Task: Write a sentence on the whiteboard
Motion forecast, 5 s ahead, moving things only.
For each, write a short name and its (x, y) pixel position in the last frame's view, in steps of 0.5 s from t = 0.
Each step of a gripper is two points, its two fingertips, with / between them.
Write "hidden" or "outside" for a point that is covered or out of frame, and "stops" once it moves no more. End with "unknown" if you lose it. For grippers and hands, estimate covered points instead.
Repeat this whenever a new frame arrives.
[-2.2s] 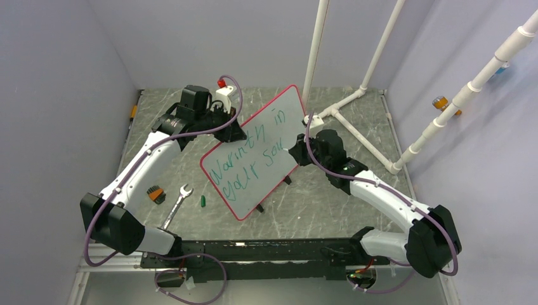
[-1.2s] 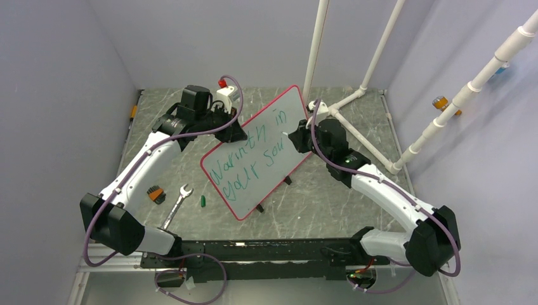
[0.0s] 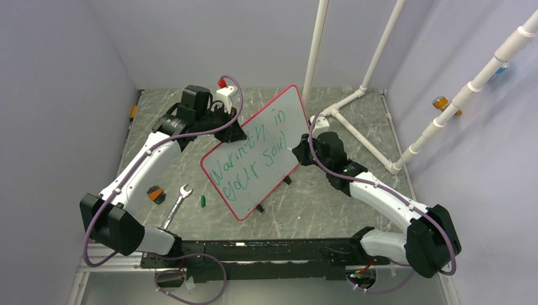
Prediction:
red-framed whiteboard: (259, 152) (259, 152) (259, 152) (261, 151) (261, 154) (265, 163) (269, 171) (270, 175) stops
white marker pen: (300, 152) (306, 147) (313, 145) (320, 149) (325, 153) (328, 155) (330, 156) (329, 157) (328, 157) stops
robot's left gripper: (246, 137)/(246, 137) (247, 137)/(247, 137) (247, 137)/(247, 137) (250, 137)/(251, 137) (248, 138)/(249, 138) (245, 148)/(245, 148) (249, 158)/(249, 158) (246, 161)/(248, 161) (233, 166)/(241, 167) (220, 163)/(235, 166) (191, 172)/(208, 173)
robot's right gripper: (294, 150)/(296, 150) (299, 144)/(301, 144) (309, 141)/(310, 141) (318, 145)/(320, 145) (322, 150)/(324, 150) (326, 152)/(328, 152) (326, 153)/(328, 153) (325, 153)/(327, 153) (324, 153)/(326, 153) stops

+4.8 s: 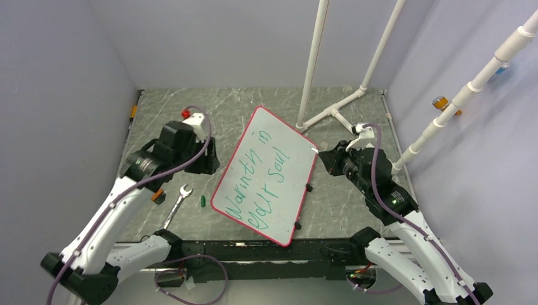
white marker pen: (325, 156) (323, 154) (324, 154) (323, 154) (322, 153) (318, 150) (312, 146) (310, 147) (309, 151) (304, 154) (298, 156)
green marker cap: (203, 201) (203, 201) (203, 201) hidden (203, 201) hidden hidden (219, 135) (243, 137) (259, 152) (262, 157)
robot's left gripper: (201, 161)/(218, 163) (182, 187)/(198, 183) (192, 202)/(203, 198) (196, 203)/(206, 200) (203, 199)/(204, 199) (200, 189)/(200, 189) (188, 163)/(188, 163) (217, 137)/(217, 137) (243, 140)/(243, 140) (257, 155)/(257, 155) (261, 159)/(261, 159)
robot's right gripper: (322, 153)/(323, 152) (319, 150)/(321, 150) (320, 150)/(322, 150) (319, 150)/(321, 150) (318, 150)/(320, 150) (314, 149)/(316, 149) (308, 143)/(309, 142) (306, 143)/(308, 142) (305, 148)/(306, 147) (301, 152)/(302, 151) (294, 155)/(295, 154)

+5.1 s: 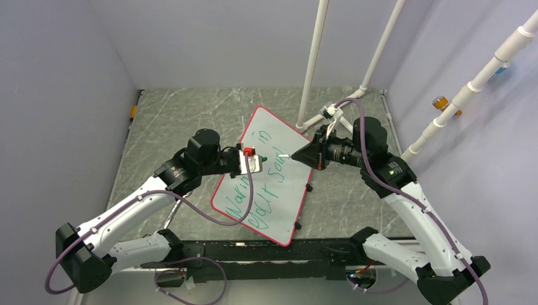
white marker pen: (297, 157) (293, 157) (292, 156) (290, 157) (288, 157) (288, 158) (288, 159) (288, 160) (287, 160) (283, 161) (279, 162)
robot's right gripper: (293, 155)/(294, 154) (290, 155)/(291, 154) (288, 154)/(289, 153) (286, 155)/(287, 154) (285, 156)/(286, 155) (285, 156)/(286, 155) (285, 158)/(286, 157) (285, 159)/(286, 158) (284, 160)/(285, 159) (279, 161)/(280, 160) (271, 162)/(272, 161)

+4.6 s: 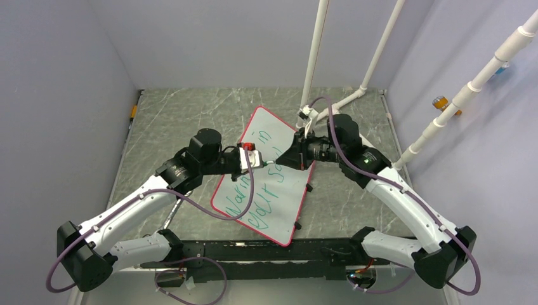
white marker pen: (282, 161) (278, 162) (277, 162) (276, 163) (276, 169) (275, 171) (291, 169) (315, 165) hidden (340, 180) (326, 187)
green marker cap: (263, 163) (263, 164) (262, 164) (260, 165) (260, 172) (259, 174) (276, 167) (303, 159) hidden (330, 173) (319, 175)
robot's left gripper: (263, 165)/(263, 165) (261, 165)/(261, 165) (260, 165)/(260, 165) (259, 166)/(259, 166) (261, 175)/(261, 175) (260, 178)/(260, 179) (262, 160)/(263, 178) (245, 136)/(255, 158) (194, 112)/(222, 127) (182, 112)/(210, 121) (179, 111)/(208, 120)
robot's right gripper: (277, 161)/(278, 160) (269, 162)/(271, 161) (268, 162)/(269, 161) (267, 162)/(268, 161) (266, 171)/(267, 169) (266, 175)/(266, 173) (275, 165)/(276, 163) (316, 161)/(318, 160) (337, 167)/(339, 168) (334, 172)/(337, 174) (332, 171)/(340, 176)

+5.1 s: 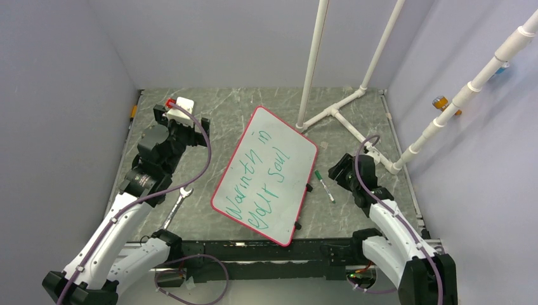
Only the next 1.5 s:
robot's right gripper: (331, 170)/(343, 177) (331, 150)/(352, 159) (335, 137)/(356, 138) (336, 161)/(356, 156)

